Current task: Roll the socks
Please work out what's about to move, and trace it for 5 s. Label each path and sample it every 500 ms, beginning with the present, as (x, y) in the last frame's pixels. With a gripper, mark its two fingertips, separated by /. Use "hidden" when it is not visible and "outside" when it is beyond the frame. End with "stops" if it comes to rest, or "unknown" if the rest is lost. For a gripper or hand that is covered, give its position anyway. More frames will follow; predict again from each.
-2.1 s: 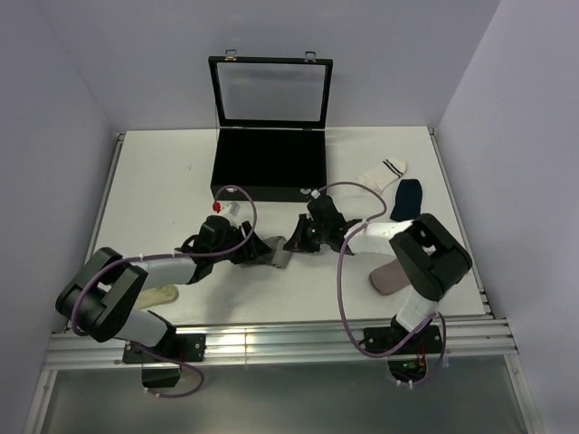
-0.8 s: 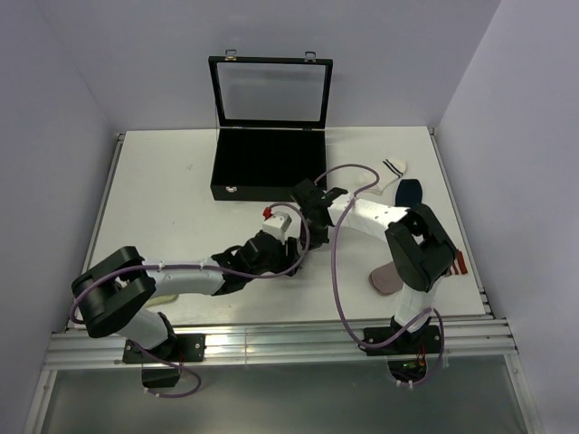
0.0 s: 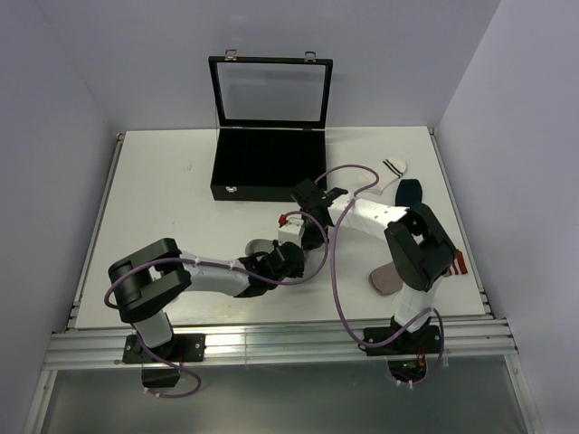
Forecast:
grey sock: (273, 250) (270, 253) (269, 259) (261, 260) (263, 261) (270, 258) (279, 253) (283, 250) (283, 250) hidden (278, 250)
robot's left gripper: (301, 258)/(303, 258) (292, 263)/(292, 263) (276, 264)/(276, 264) (269, 266)/(269, 266) (265, 267)/(270, 263) (259, 258)/(268, 253) (272, 242)/(283, 240) (268, 240)/(283, 239) (270, 240)/(286, 241) (293, 253)/(308, 257) (297, 255)/(297, 255)
robot's right gripper: (306, 249)/(306, 249) (300, 248)/(308, 251) (287, 243)/(300, 247) (277, 255)/(288, 258) (274, 257)/(275, 257) (284, 253)/(285, 253) (296, 248)/(297, 249) stops

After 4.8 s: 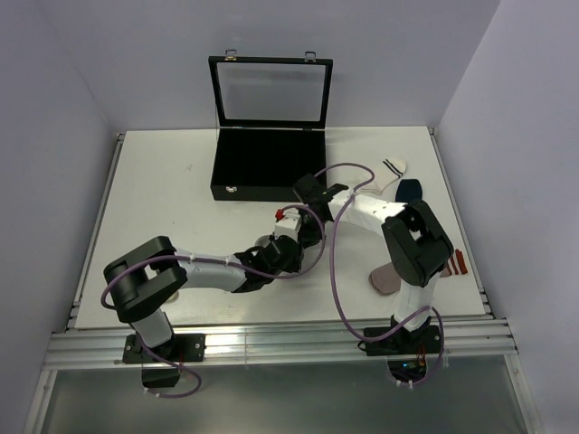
robot's left gripper: (294, 253)/(302, 255) (291, 259)/(291, 259) (275, 262)/(275, 262) (275, 258)/(275, 258) (270, 259)/(276, 256) (256, 250)/(271, 247) (284, 252)/(299, 254) (287, 252)/(293, 253) (281, 255)/(281, 255) (268, 254)/(268, 254) (267, 253)/(267, 253)
robot's right gripper: (300, 247)/(302, 247) (293, 246)/(304, 248) (285, 243)/(301, 247) (280, 253)/(292, 256) (283, 253)/(283, 253) (290, 246)/(290, 246) (290, 249)/(290, 249) (291, 250)/(291, 250) (282, 248)/(294, 251) (278, 244)/(289, 248) (274, 245)/(280, 248)

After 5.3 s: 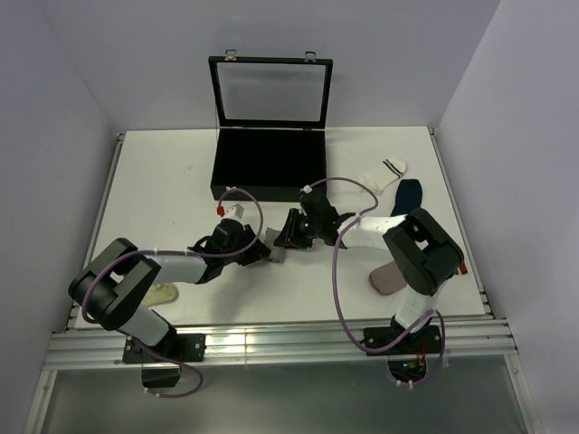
grey sock: (274, 246) (279, 247) (280, 248) hidden hidden (271, 248) (271, 249) (273, 250) (276, 249) (280, 236) (293, 193)
robot's left gripper: (265, 253)/(269, 252) (251, 254)/(270, 249) (272, 251)/(291, 251) (274, 252)/(285, 252) (273, 255)/(281, 254) (267, 257)/(274, 255) (266, 258)/(272, 256) (272, 260)/(278, 258) (275, 259)/(281, 258) (259, 260)/(279, 253) (212, 221)/(237, 209)
robot's right gripper: (276, 244)/(281, 246) (280, 244)/(285, 245) (280, 245)/(285, 245) (280, 244)/(285, 245) (276, 245)/(285, 247) (275, 247)/(288, 251) (269, 245)/(281, 249) (267, 246)/(278, 250) (270, 248)/(277, 249) (277, 245)/(284, 245) (287, 189)/(294, 188)

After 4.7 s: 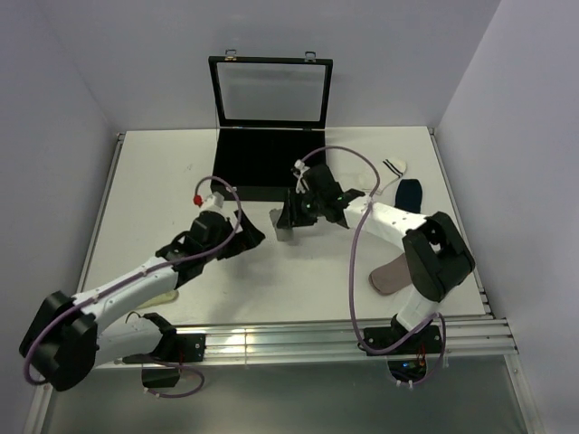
grey sock: (282, 225) (302, 163) (306, 164) (308, 173) (310, 174) (309, 176) (308, 178) stops
robot's left gripper: (238, 244)/(262, 235) (193, 218)/(219, 206) (182, 217)/(210, 207) (174, 224)/(203, 214) (170, 224)/(200, 214) stops
robot's right gripper: (279, 225)/(286, 224) (297, 163)/(305, 163) (299, 158)/(307, 156) (306, 174)/(312, 171) (309, 176)/(315, 172) (309, 178)/(315, 174) (309, 186)/(314, 181) (308, 188)/(314, 184) (307, 188)/(313, 184) (303, 189)/(311, 182) (301, 184)/(310, 178)

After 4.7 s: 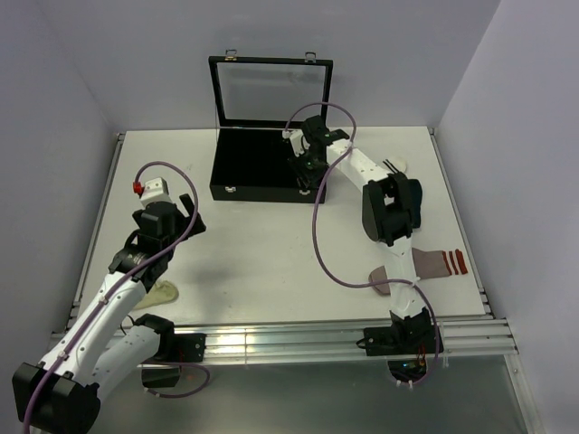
white sock with black stripes: (383, 175) (383, 175) (383, 175) (383, 175) (383, 175) (383, 175) (383, 175) (377, 185) (345, 226) (302, 250) (303, 245)
robot's right gripper: (302, 188)/(311, 181) (300, 184)/(309, 178) (302, 187)/(306, 185) (299, 187)/(310, 182) (303, 166)/(319, 160) (367, 164)/(377, 166) (369, 186)/(378, 189) (365, 194)/(373, 196) (336, 246)/(343, 247) (289, 259)/(297, 258) (296, 231)/(304, 230)

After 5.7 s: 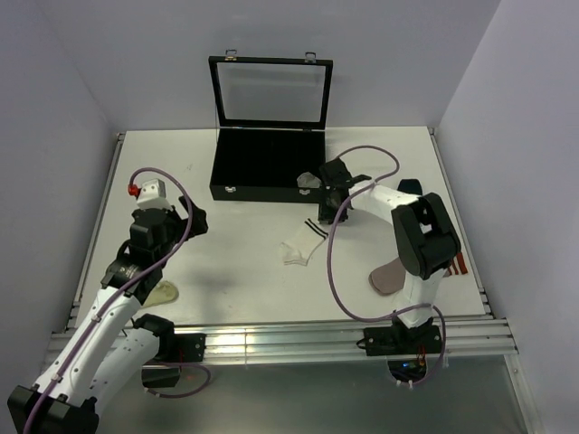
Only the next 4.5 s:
robot's right gripper: (321, 221)/(328, 222) (297, 247)/(307, 242) (293, 269)/(301, 262) (282, 262)/(290, 256) (271, 253)/(279, 247) (280, 257)/(287, 251) (275, 261)/(282, 254) (274, 257)/(280, 251) (271, 251)/(277, 245) (269, 252)/(276, 247)

